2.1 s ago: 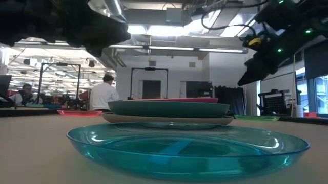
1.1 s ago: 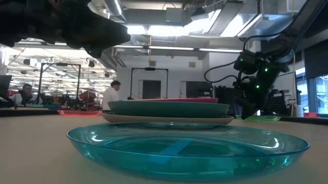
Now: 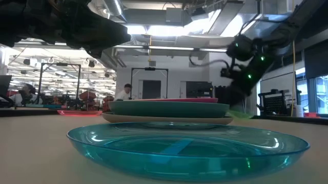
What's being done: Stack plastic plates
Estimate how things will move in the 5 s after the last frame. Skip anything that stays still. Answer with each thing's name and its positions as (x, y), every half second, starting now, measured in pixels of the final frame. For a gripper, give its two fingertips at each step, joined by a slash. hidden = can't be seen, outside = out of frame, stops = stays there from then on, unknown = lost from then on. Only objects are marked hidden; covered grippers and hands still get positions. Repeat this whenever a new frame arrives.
translucent green plastic plate: (230, 112) (190, 89) (177, 76) (176, 87) hidden hidden hidden hidden hidden hidden hidden
translucent pink plastic plate: (79, 113) (79, 113) (79, 113) (79, 113) (79, 113) (79, 113) (79, 113) (79, 113) (79, 113) (83, 111) (92, 105)
robot's left gripper: (131, 37)/(128, 32) (131, 37)/(128, 32) (131, 37)/(128, 32) (131, 37)/(128, 32) (131, 37)/(128, 32) (129, 49)/(128, 46) (100, 84)/(101, 86) (90, 105)/(92, 108) (86, 111)/(88, 115) (87, 114)/(87, 114) (92, 105)/(92, 106)
robot's right gripper: (225, 108)/(225, 108) (193, 70)/(193, 70) (195, 62)/(195, 62) (193, 82)/(192, 82) (191, 71)/(184, 74) (211, 57)/(197, 61) (207, 62)/(196, 64) (206, 63)/(195, 65) (208, 67)/(197, 68) (208, 66)/(197, 68) (205, 67)/(196, 68)

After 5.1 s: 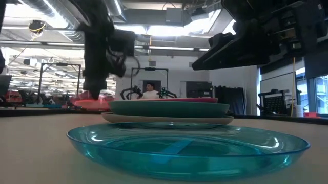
translucent pink plastic plate: (93, 104) (135, 78) (158, 77) (167, 87) hidden hidden hidden hidden hidden hidden hidden
translucent blue plastic plate: (188, 151) (188, 151) (188, 151) (188, 151) (188, 151) (188, 151) (188, 151) (188, 151) (198, 152) (202, 144) (189, 120)
robot's left gripper: (96, 100)/(96, 100) (125, 72)/(125, 72) (144, 66)/(144, 66) (152, 78)/(150, 78) (147, 64)/(141, 64) (118, 67)/(116, 54) (114, 110)/(115, 100) (120, 130)/(124, 119) (126, 132)/(127, 124) (139, 123)/(139, 123) (144, 108)/(144, 108)

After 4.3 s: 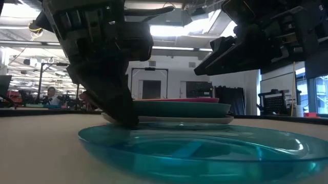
translucent blue plastic plate: (208, 154) (194, 130) (181, 106) (190, 33) (176, 65) (165, 91) hidden hidden hidden hidden hidden
robot's left gripper: (134, 126)/(135, 124) (140, 121)/(140, 121) (156, 65)/(156, 65) (164, 17)/(164, 17) (158, 65)/(158, 65) (153, 79)/(153, 79) (151, 80)/(153, 80) (150, 51)/(151, 49) (140, 52)/(139, 50) (117, 41)/(116, 40) (94, 33)/(94, 33)
robot's right gripper: (207, 73)/(197, 73) (205, 73)/(197, 73) (214, 49)/(207, 52) (224, 37)/(220, 39) (226, 40)/(222, 41) (223, 57)/(219, 56) (222, 61)/(218, 60) (229, 27)/(224, 30) (236, 40)/(232, 44) (247, 40)/(246, 41) (256, 44)/(256, 44)

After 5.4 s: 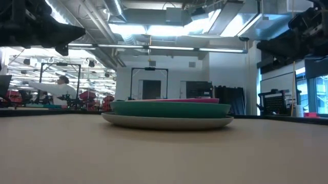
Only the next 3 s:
robot's left gripper: (85, 31)/(85, 31) (87, 45)/(87, 45) stops

